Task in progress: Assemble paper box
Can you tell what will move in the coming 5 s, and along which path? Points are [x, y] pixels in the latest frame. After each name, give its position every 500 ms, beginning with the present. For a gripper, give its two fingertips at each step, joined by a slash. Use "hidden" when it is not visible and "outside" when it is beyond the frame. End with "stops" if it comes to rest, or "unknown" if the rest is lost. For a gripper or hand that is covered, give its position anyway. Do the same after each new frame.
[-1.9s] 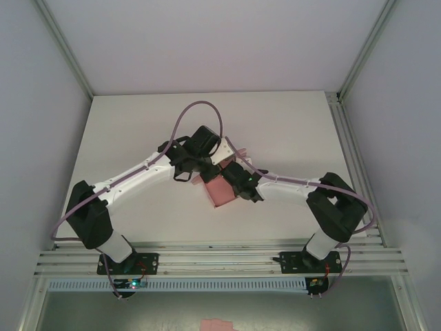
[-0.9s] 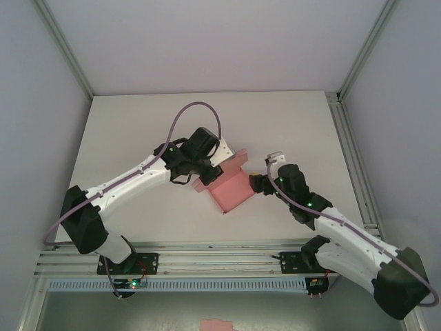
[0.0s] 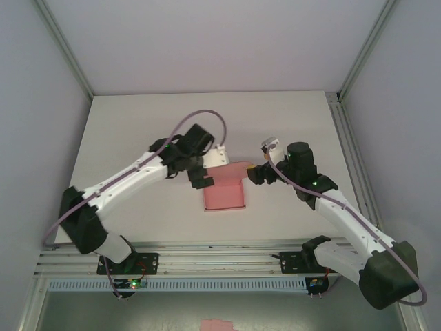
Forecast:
pink paper box: [223, 186] [223, 186] [223, 184] [222, 157] [223, 152] [223, 154] [221, 161] [218, 162] [214, 162] [215, 160] [217, 159]
robot's left gripper: [203, 151]/[210, 178] [191, 169]/[200, 184] [200, 173]/[200, 174] [201, 143]/[202, 143] [202, 141]/[202, 141] [205, 143]/[205, 143] [204, 158]/[207, 157] [188, 162]/[211, 161] [180, 150]/[203, 145] [196, 158]/[210, 155] [199, 159]/[212, 157]
robot's right gripper: [248, 167]/[263, 156] [244, 174]/[250, 163] [244, 168]/[244, 168] [242, 145]/[243, 145] [238, 138]/[238, 138] [237, 143]/[237, 143] [238, 157]/[239, 157] [236, 160]/[236, 160] [232, 162]/[232, 162] [229, 178]/[241, 171] [235, 165]/[256, 159]

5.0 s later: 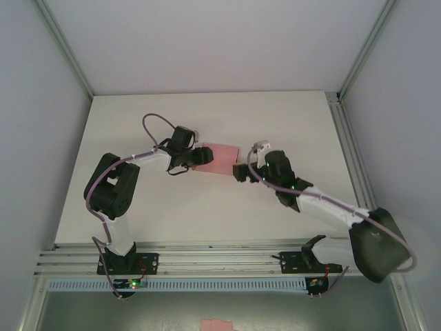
pink paper box: [217, 159] [219, 161] [218, 161] [221, 160] [221, 161] [218, 162] [223, 154] [234, 150] [235, 157] [234, 159] [228, 170]
robot's left gripper: [199, 159]/[212, 157] [200, 162]/[212, 159] [195, 166]/[212, 162] [197, 161]/[209, 157] [204, 161]/[207, 159] [202, 161]/[204, 159] [195, 156]/[207, 151] [219, 143]/[229, 171] [219, 149]/[222, 172] [219, 154]/[220, 164] [208, 168]/[210, 178]
robot's right gripper: [235, 164]/[256, 158] [230, 158]/[239, 159] [233, 157]/[238, 158] [233, 157]/[238, 157] [239, 159]/[250, 162] [228, 159]/[238, 164] [227, 152]/[231, 156] [244, 146]/[248, 151] [243, 151]/[245, 159] [244, 151]/[249, 165] [272, 141]/[289, 139]

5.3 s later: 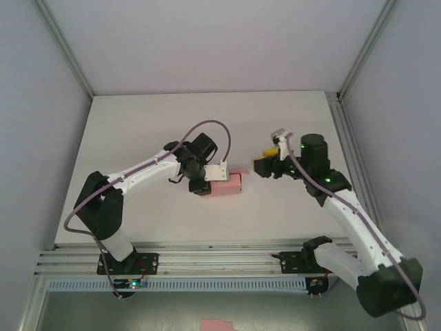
robot's right gripper: [252, 160]/[262, 153] [242, 171]/[249, 165] [241, 174]/[248, 167] [242, 177]/[247, 173] [241, 172]/[241, 172] [235, 166]/[235, 166] [238, 167]/[238, 167] [237, 170]/[237, 170] stops

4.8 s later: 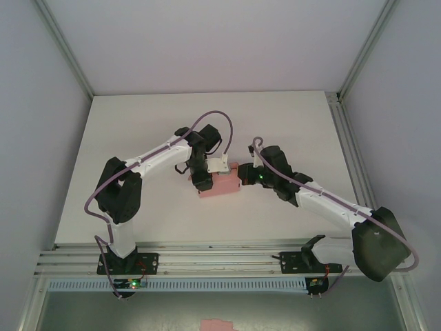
pink paper box: [218, 181] [218, 183] [214, 182] [211, 187] [209, 187] [209, 186] [208, 186] [207, 185] [205, 182] stops
robot's left gripper: [206, 179]/[208, 187] [206, 180]/[207, 188] [206, 177]/[209, 188] [204, 154]/[215, 174] [173, 166]/[189, 173] [183, 178]/[193, 182] [181, 181]/[186, 183] [184, 182]/[184, 182] [183, 175]/[183, 175] stops
robot's right gripper: [236, 169]/[237, 169] [238, 177]/[238, 177] [237, 176]/[237, 176] [233, 178]/[233, 178] [230, 174]/[230, 174] [228, 175]/[228, 175] [227, 175]/[228, 175] [227, 176]/[227, 176] [224, 176]/[224, 176] [223, 174]/[224, 174] [222, 180]/[226, 178]

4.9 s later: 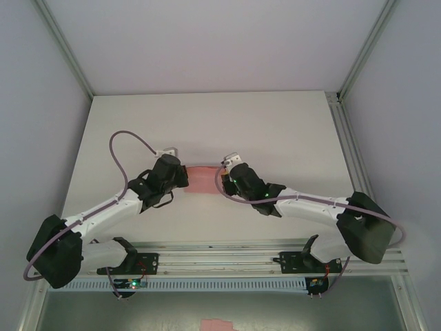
pink paper box: [205, 179] [202, 181] [208, 181] [207, 180] [204, 175] [203, 173] [203, 173] [204, 172] [205, 171] [206, 169] [206, 168]
robot's left gripper: [184, 174]/[184, 174] [180, 183]/[180, 183] [186, 181]/[187, 181] [187, 180]/[187, 180] [184, 188]/[188, 188] [165, 176]/[187, 168] [179, 172]/[192, 160] [182, 172]/[188, 166] [185, 169]/[186, 168] stops
robot's right gripper: [223, 175]/[224, 175] [220, 173]/[235, 166] [218, 173]/[232, 171] [221, 170]/[227, 170] [220, 170]/[224, 170] [220, 169]/[223, 169] [220, 169]/[223, 169] [220, 169]/[222, 170] [221, 168]/[225, 169] [225, 156]/[239, 159] [221, 159]/[229, 162]

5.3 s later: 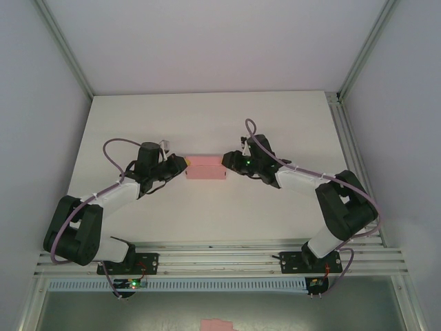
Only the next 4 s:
pink paper box: [206, 168] [207, 165] [208, 166] [208, 165] [208, 165] [210, 163] [214, 167] [215, 170] [215, 170]
robot's left gripper: [186, 165]/[187, 165] [186, 165]/[187, 164] [188, 165]/[189, 164] [188, 160]/[189, 160] [188, 160]/[189, 160] [173, 162]/[190, 156] [136, 166]/[160, 157] [118, 167]/[143, 158] [129, 160]/[153, 158]
robot's right gripper: [224, 162]/[228, 164] [225, 162]/[228, 163] [227, 163]/[229, 163] [214, 153]/[229, 139] [210, 170]/[213, 147] [215, 163]/[215, 154] [224, 181]/[223, 158] [266, 155]/[289, 142] [275, 160]/[298, 153]

